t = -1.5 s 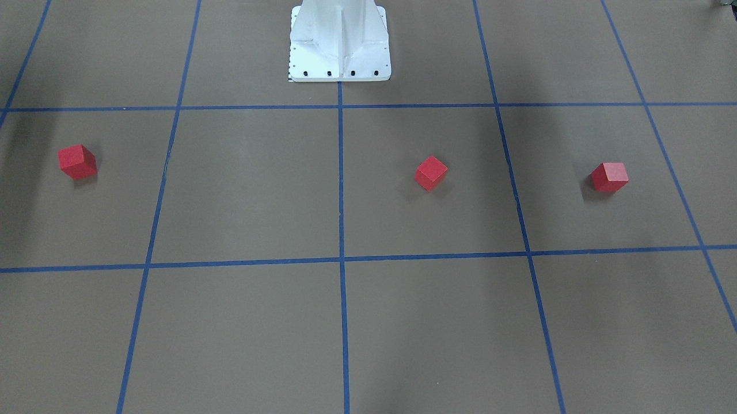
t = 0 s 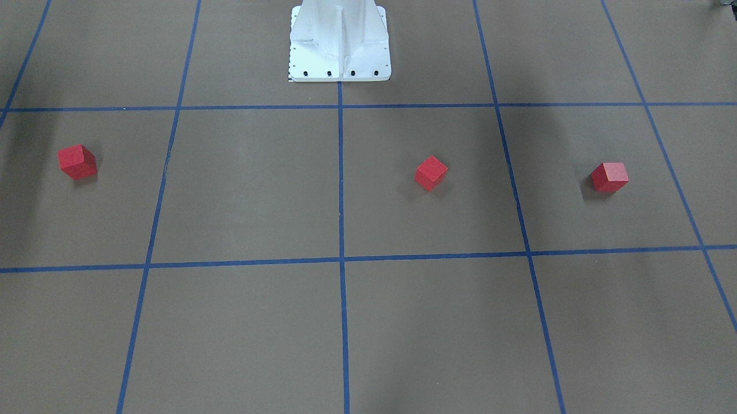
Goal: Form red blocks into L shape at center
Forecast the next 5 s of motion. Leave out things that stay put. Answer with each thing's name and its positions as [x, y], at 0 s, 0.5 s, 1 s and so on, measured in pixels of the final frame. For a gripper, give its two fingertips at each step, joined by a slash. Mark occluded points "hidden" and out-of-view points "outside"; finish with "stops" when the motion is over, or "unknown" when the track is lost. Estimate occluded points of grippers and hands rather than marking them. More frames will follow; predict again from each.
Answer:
red block: [431, 174] [431, 174] [431, 174] [431, 174] [431, 174] [431, 175] [432, 175] [432, 176] [427, 174] [408, 174] [372, 202]
robot's left gripper: outside outside/[736, 154] [670, 166]/[624, 168] [536, 164]/[499, 177] [470, 164]/[438, 181] [452, 160]/[422, 178] [443, 165]/[413, 183] [447, 170]/[418, 189] [440, 174]/[422, 185] [419, 175]/[396, 182] [369, 210]/[345, 212]

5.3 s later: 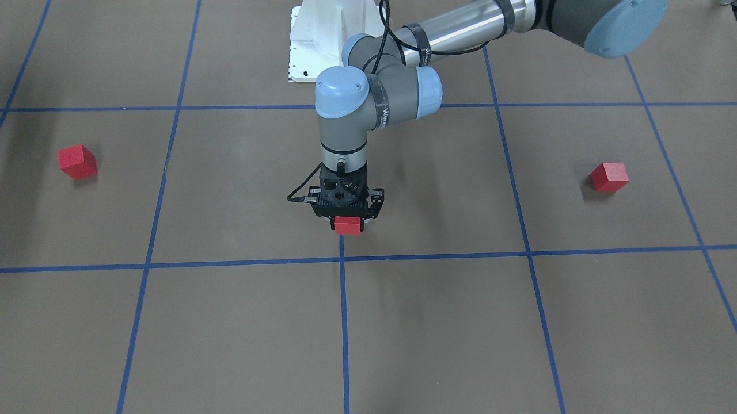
robot's left gripper: [360, 229]/[335, 228] [357, 239]/[333, 237] [356, 240]/[332, 239] [354, 238]/[330, 237] [354, 238]/[330, 237] [361, 236]/[320, 235] [371, 241]/[326, 240] [422, 233]/[371, 235] [480, 226]/[427, 227] [488, 226]/[436, 228] [489, 226]/[438, 228]
robot's right gripper: outside outside outside outside outside outside outside outside [22, 167]/outside [76, 156]/[30, 168] [82, 145]/[38, 159]

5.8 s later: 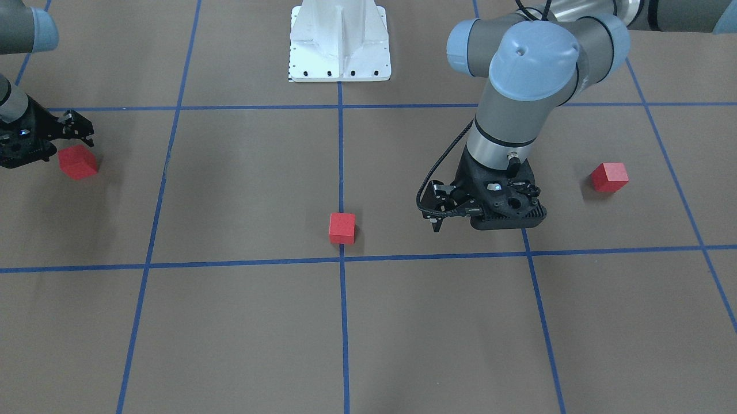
red block: [77, 162] [78, 163] [80, 163] [81, 163] [80, 162] [80, 161] [100, 165] [138, 176] [180, 186] [269, 183] [346, 182]
robot's left gripper: [489, 226]/[438, 228] [489, 226]/[439, 228] [490, 226]/[439, 228] [490, 226]/[440, 228] [492, 226]/[441, 228] [494, 226]/[444, 229] [497, 228]/[446, 230] [537, 240]/[485, 238] [579, 250]/[529, 247] [648, 260]/[598, 257] [684, 259]/[632, 254]
robot's right gripper: [88, 146]/[47, 159] [89, 149]/[48, 162] [99, 155]/[59, 168] [99, 156]/[60, 169] [94, 152]/[57, 165] [88, 153]/[65, 161] [95, 151]/[72, 160] [151, 174]/[125, 184] [238, 164]/[212, 173] [315, 158]/[291, 164] [355, 170]/[332, 173]

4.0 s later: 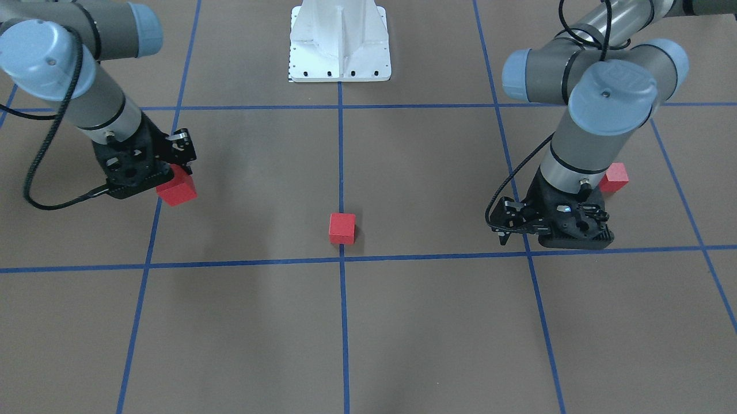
red block: [175, 186] [264, 183] [346, 181] [348, 189] [345, 196] [344, 200] [343, 203] stops
robot's left gripper: [576, 249]/[527, 246] [644, 260]/[594, 257] [683, 259]/[631, 254] stops
robot's right gripper: [233, 165]/[207, 174] [311, 158]/[287, 164] [354, 170]/[331, 173] [357, 179]/[335, 180] [353, 185]/[331, 186] [353, 190]/[330, 191] [353, 191]/[330, 192] [353, 196]/[331, 197] stops

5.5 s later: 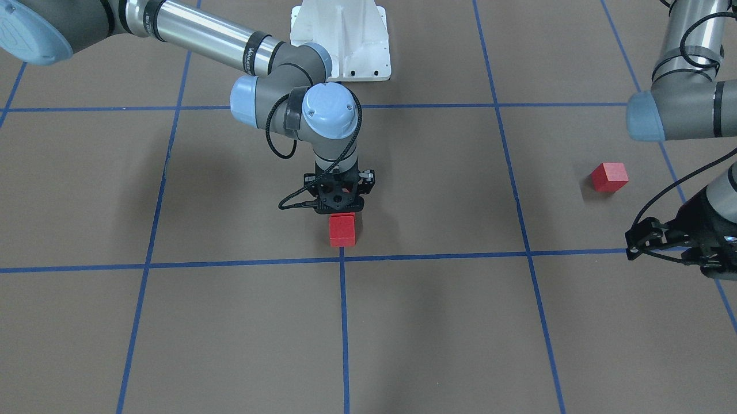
robot's left gripper: [682, 261]/[631, 255] [683, 261]/[631, 256] [683, 261]/[631, 256] [683, 261]/[631, 256] [686, 258]/[635, 253] [691, 237]/[644, 235] [684, 205]/[644, 206] [653, 182]/[617, 185] [633, 177]/[596, 178] [629, 174]/[593, 175] [627, 174]/[591, 175]
robot's right gripper: [352, 200]/[330, 202] [352, 202]/[330, 203] [353, 202]/[328, 204] [354, 204]/[326, 205] [363, 200]/[321, 202] [341, 197]/[292, 199] [273, 221]/[221, 225] [218, 231]/[165, 238] [211, 232]/[158, 239] stops

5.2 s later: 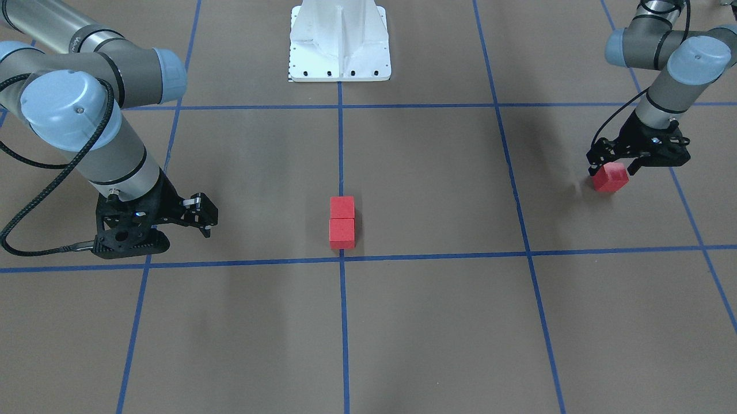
red block: [609, 177] [609, 177] [609, 177] [609, 177] [611, 179] [614, 181] [616, 183] [605, 200] [585, 221] [525, 230] [464, 239]
robot's left gripper: [627, 174]/[591, 174] [627, 177]/[590, 176] [625, 178]/[588, 177] [624, 179]/[589, 178] [622, 181]/[591, 180] [622, 182]/[594, 182] [620, 185]/[599, 184] [626, 206]/[603, 209] [578, 224]/[558, 237] [485, 249]/[477, 271] [444, 244]/[440, 268]
robot's right gripper: [206, 234]/[154, 240] [206, 235]/[153, 241] [205, 235]/[153, 241] [206, 236]/[154, 242] [207, 244]/[156, 250] [208, 246]/[157, 253] [208, 246]/[157, 253] [209, 245]/[158, 252] [208, 246]/[157, 253] [205, 247]/[154, 254] [202, 248]/[150, 255]

